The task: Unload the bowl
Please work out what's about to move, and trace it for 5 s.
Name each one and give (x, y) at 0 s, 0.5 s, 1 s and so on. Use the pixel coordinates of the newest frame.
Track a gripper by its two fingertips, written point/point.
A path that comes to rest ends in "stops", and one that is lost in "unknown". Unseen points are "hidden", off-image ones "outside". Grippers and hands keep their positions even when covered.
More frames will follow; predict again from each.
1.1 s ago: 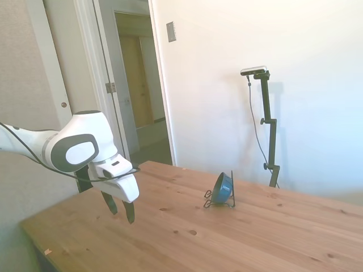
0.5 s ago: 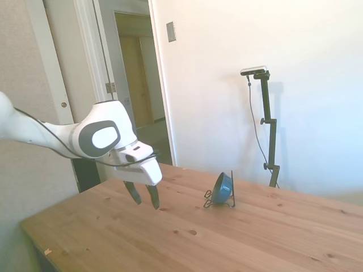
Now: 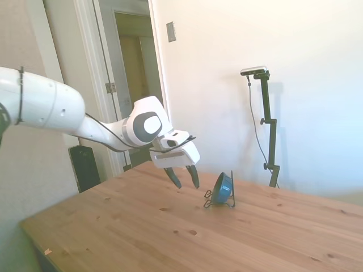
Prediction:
blue bowl: (222, 188) (222, 188) (222, 188) (222, 188) (222, 188) (221, 188) (221, 188) (218, 185) (215, 180) (203, 177) (185, 176)
gripper: (199, 185)/(183, 185) (217, 172)/(202, 175) (221, 169)/(207, 173) (224, 173)/(210, 178) (227, 174)/(213, 179) (228, 174)/(214, 179) (225, 175)/(217, 178) (218, 175)/(217, 176) (209, 176)/(209, 176) (204, 169)/(204, 169) (191, 165)/(191, 165)

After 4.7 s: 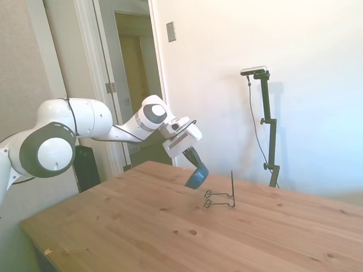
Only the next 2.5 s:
blue bowl: (197, 177) (178, 176) (158, 177) (154, 198) (159, 205) (160, 206)
gripper: (200, 166)/(200, 166) (183, 166)/(183, 166) (163, 165)/(163, 165) (164, 194)/(164, 194) (172, 204)/(172, 204) (174, 206)/(171, 205)

